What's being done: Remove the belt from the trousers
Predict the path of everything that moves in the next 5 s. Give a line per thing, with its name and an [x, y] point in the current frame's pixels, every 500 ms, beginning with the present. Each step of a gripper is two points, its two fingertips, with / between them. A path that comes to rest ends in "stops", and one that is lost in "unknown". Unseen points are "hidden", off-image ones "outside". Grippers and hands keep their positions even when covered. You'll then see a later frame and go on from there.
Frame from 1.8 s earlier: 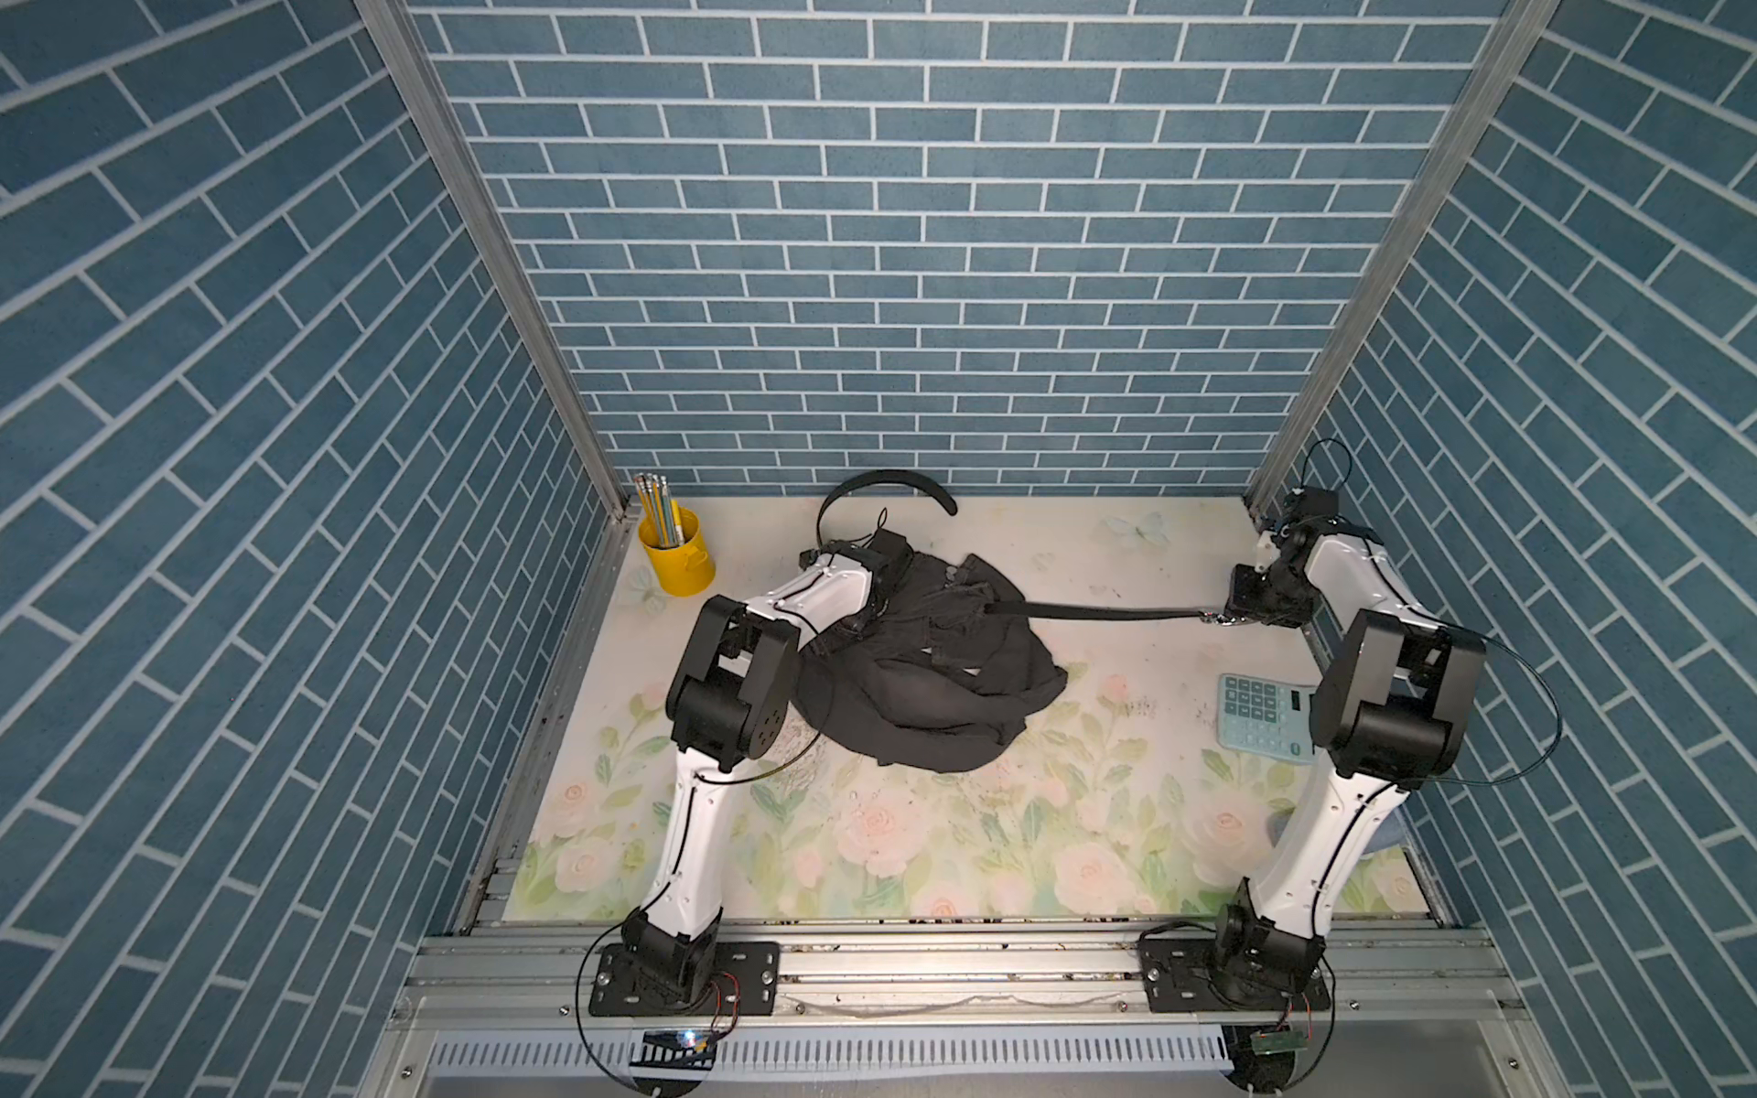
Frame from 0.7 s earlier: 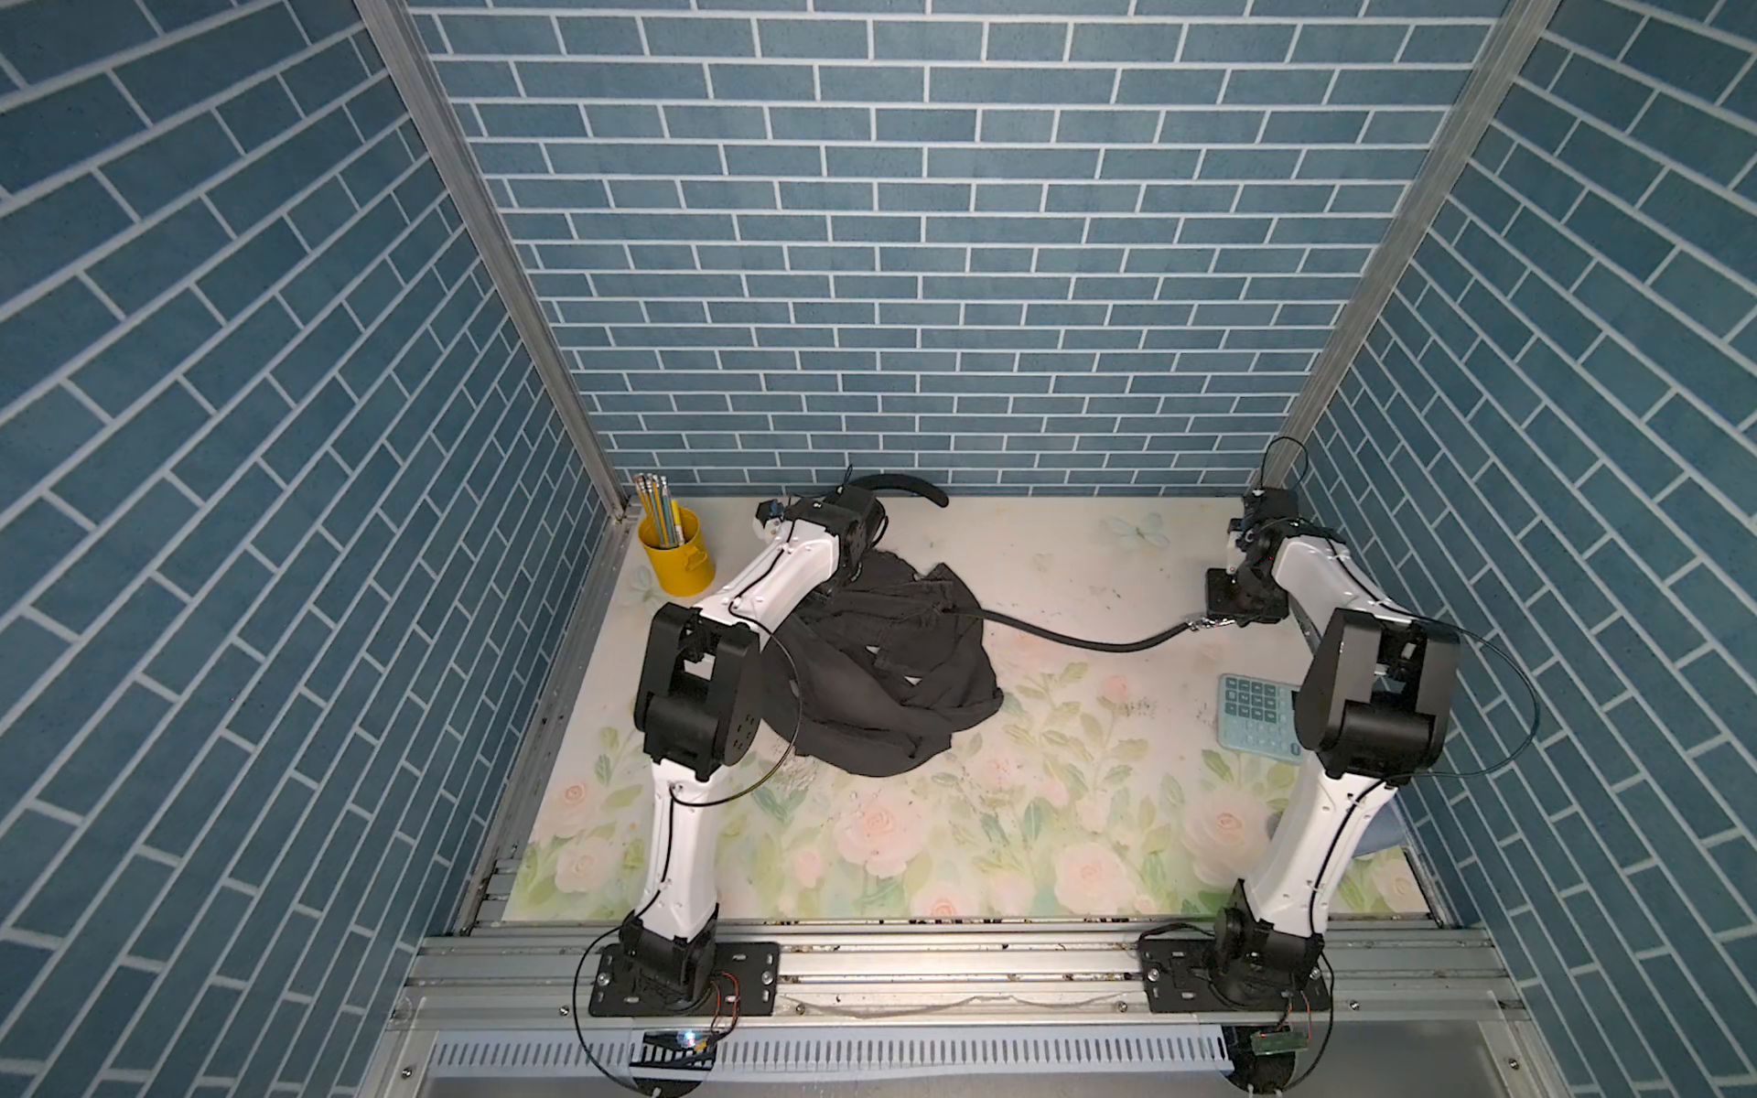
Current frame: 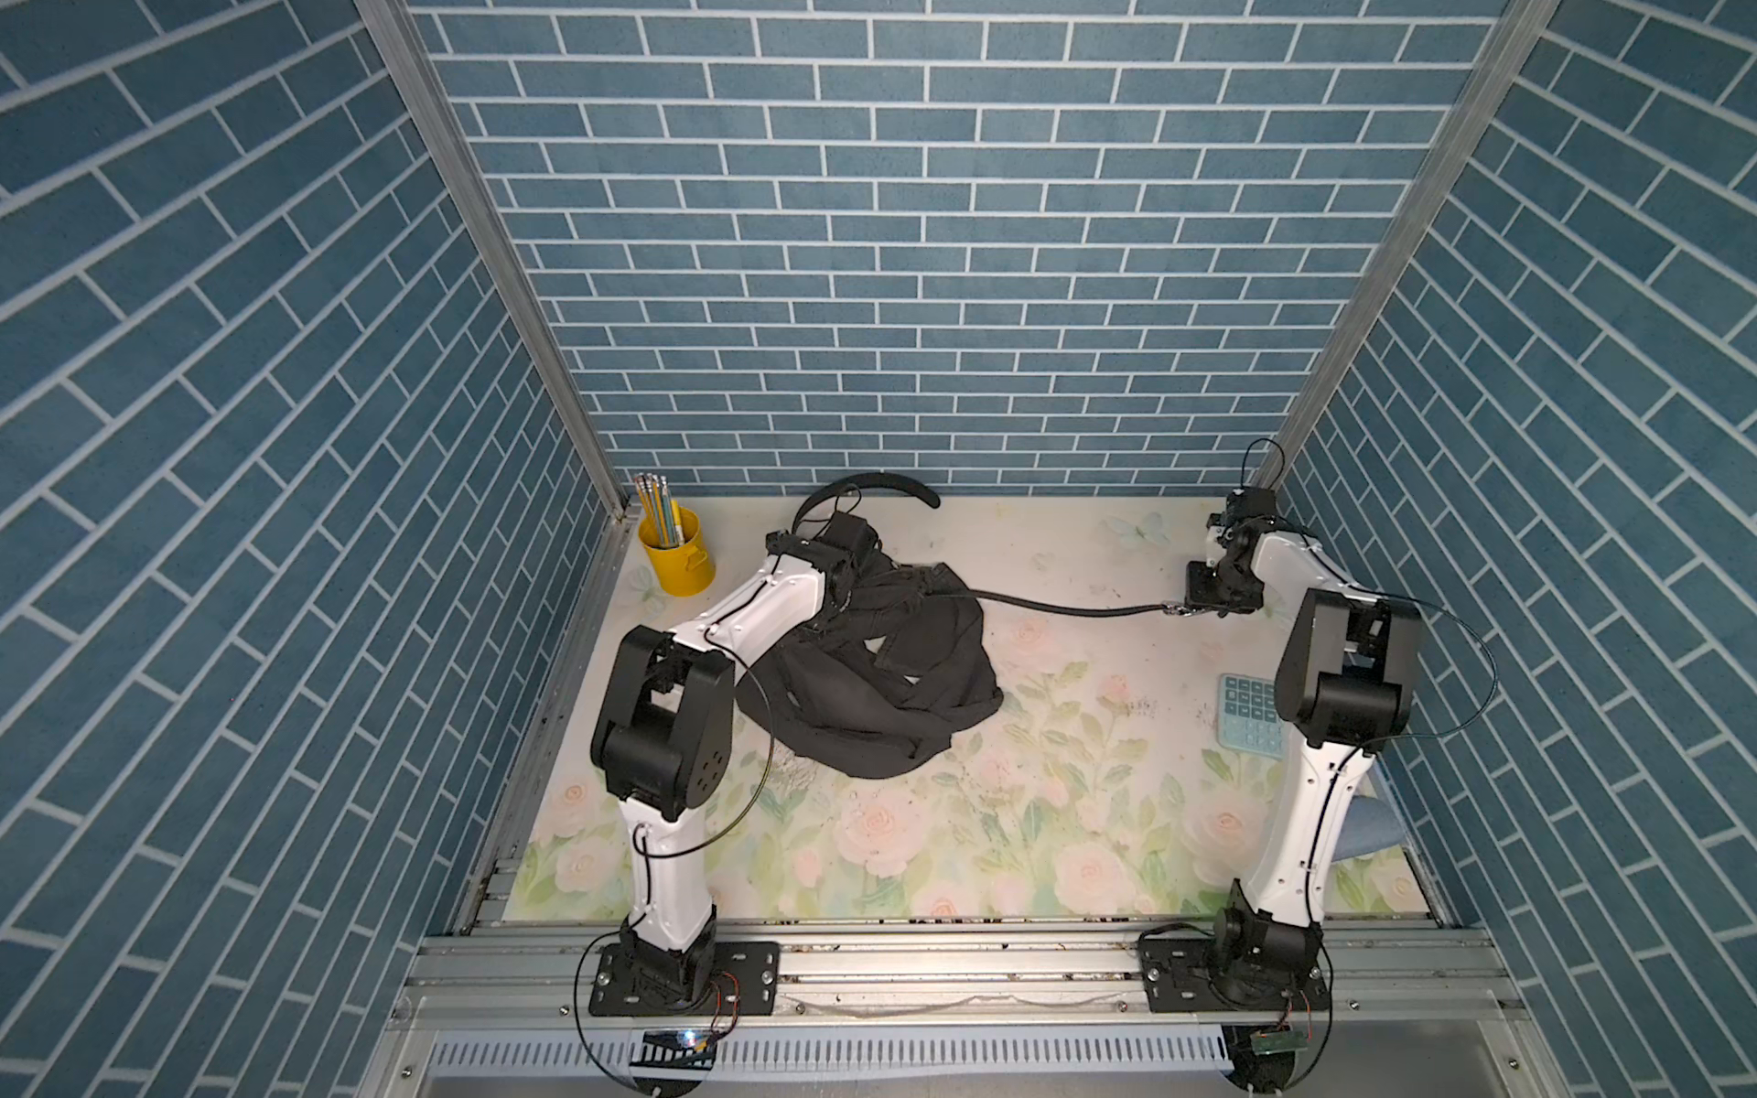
black belt: [966, 571] [964, 572] [962, 573] [957, 574] [955, 574] [955, 574] [953, 568] [955, 555] [972, 537] [1009, 531] [1031, 545]
left gripper: [859, 576]/[876, 568] [858, 608]/[877, 598] [857, 640]/[878, 627] [858, 665]/[882, 651] [861, 674]/[886, 661] [868, 673]/[892, 659] [876, 659]/[889, 648] [895, 593]/[906, 582] [882, 589]/[894, 578] [860, 605]/[871, 594] [836, 619]/[847, 608]
right gripper: [1183, 601]/[1186, 612] [1134, 582]/[1140, 599] [1084, 564]/[1094, 586] [1008, 585]/[1019, 611] [970, 597]/[983, 622] [966, 590]/[980, 612] [972, 582]/[980, 593] [985, 568]/[991, 579] [998, 537]/[1003, 548] [1133, 487]/[1136, 501] [1162, 507]/[1165, 520]

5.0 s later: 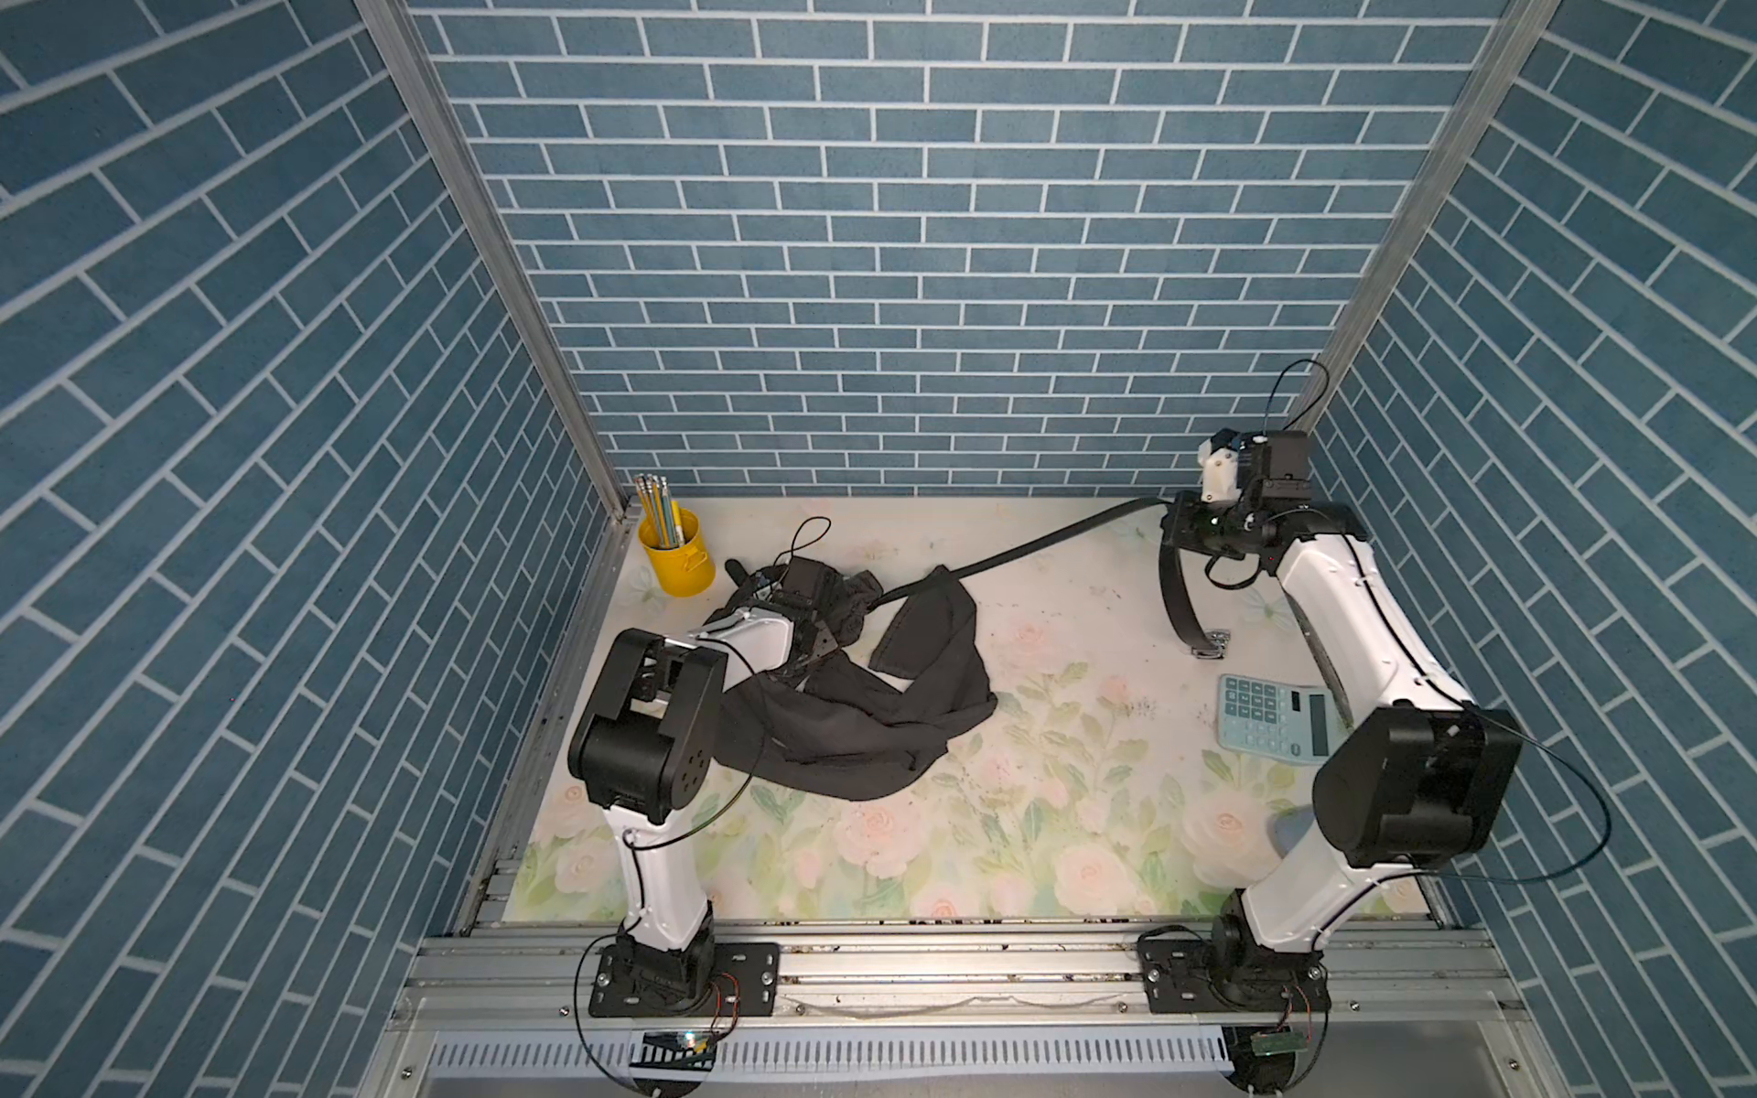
black belt: [1032, 546] [1094, 492] [1103, 468] [1124, 469] [1317, 339] [1315, 382] [1139, 538] [1116, 568] [1098, 598] stops
left gripper: [835, 620]/[846, 609] [817, 615]/[828, 604] [815, 615]/[826, 604] [821, 600]/[831, 589] [777, 604]/[788, 593] [777, 601]/[788, 590] [785, 601]/[796, 590] [843, 604]/[854, 593] [862, 596]/[876, 586] [836, 600]/[863, 591] [765, 579]/[801, 575]
right gripper: [1164, 508]/[1167, 522] [1259, 415]/[1257, 431] [1266, 386]/[1263, 402] [1289, 379]/[1283, 396] [1523, 223]/[1510, 237] [1422, 264]/[1411, 280] [1222, 461]/[1213, 475] [1164, 511]/[1159, 524] [1120, 576]/[1117, 588] [1118, 576]/[1115, 592] [1143, 548]/[1147, 575]

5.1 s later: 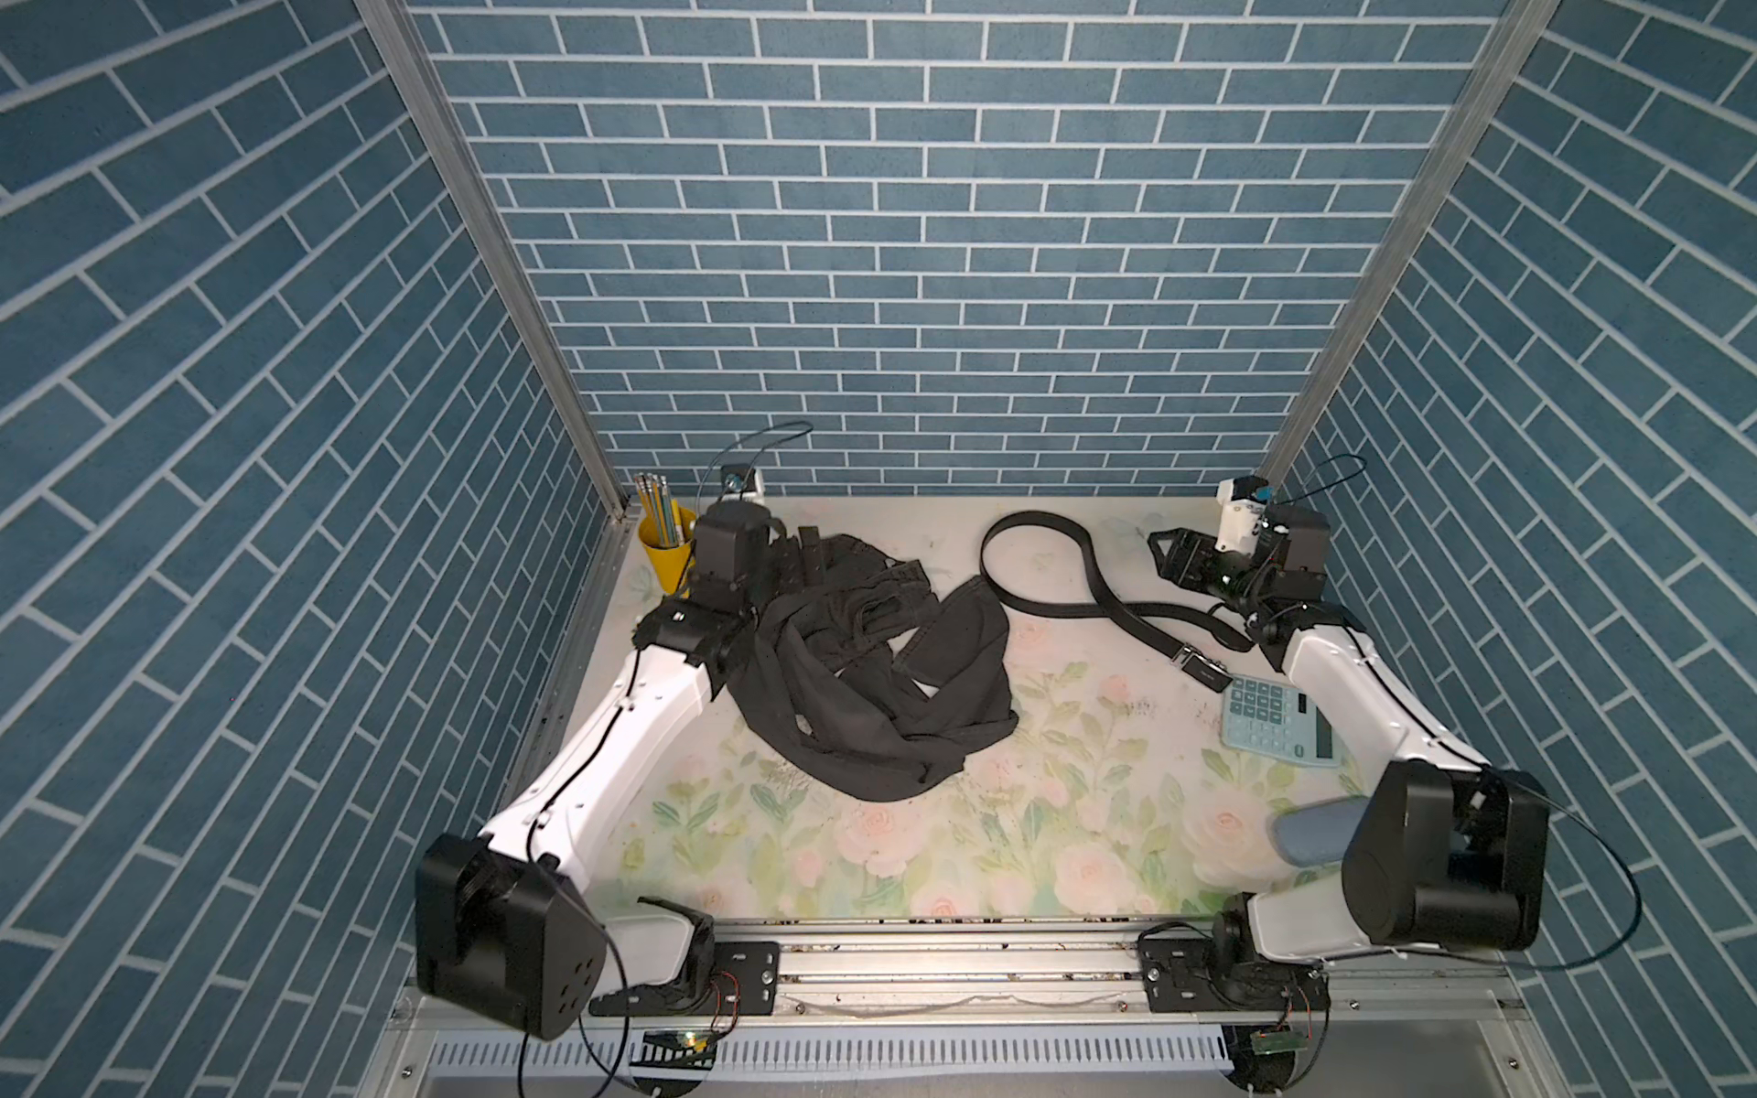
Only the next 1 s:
left gripper: [741, 571]/[780, 568] [653, 681]/[733, 681] [662, 684]/[750, 684]
right gripper: [1153, 538]/[1159, 568] [1186, 684]/[1263, 689] [1160, 671]/[1242, 677]

